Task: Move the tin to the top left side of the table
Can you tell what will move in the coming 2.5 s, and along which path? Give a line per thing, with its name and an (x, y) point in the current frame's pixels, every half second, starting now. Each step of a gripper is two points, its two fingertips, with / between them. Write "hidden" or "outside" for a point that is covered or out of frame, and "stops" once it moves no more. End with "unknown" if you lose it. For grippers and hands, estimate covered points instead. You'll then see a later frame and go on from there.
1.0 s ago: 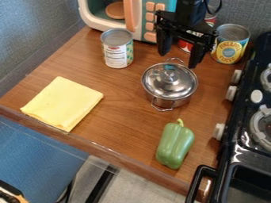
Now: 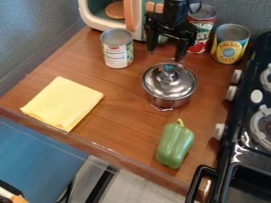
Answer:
small tin with white and green label: (117, 48) (111, 48) (101, 47) (90, 46) (82, 44) (75, 44)
black robot gripper: (151, 50)/(178, 61) (137, 50)/(163, 59) (123, 50)/(148, 58) (108, 50)/(133, 57) (97, 45)/(122, 51) (90, 45)/(115, 51)

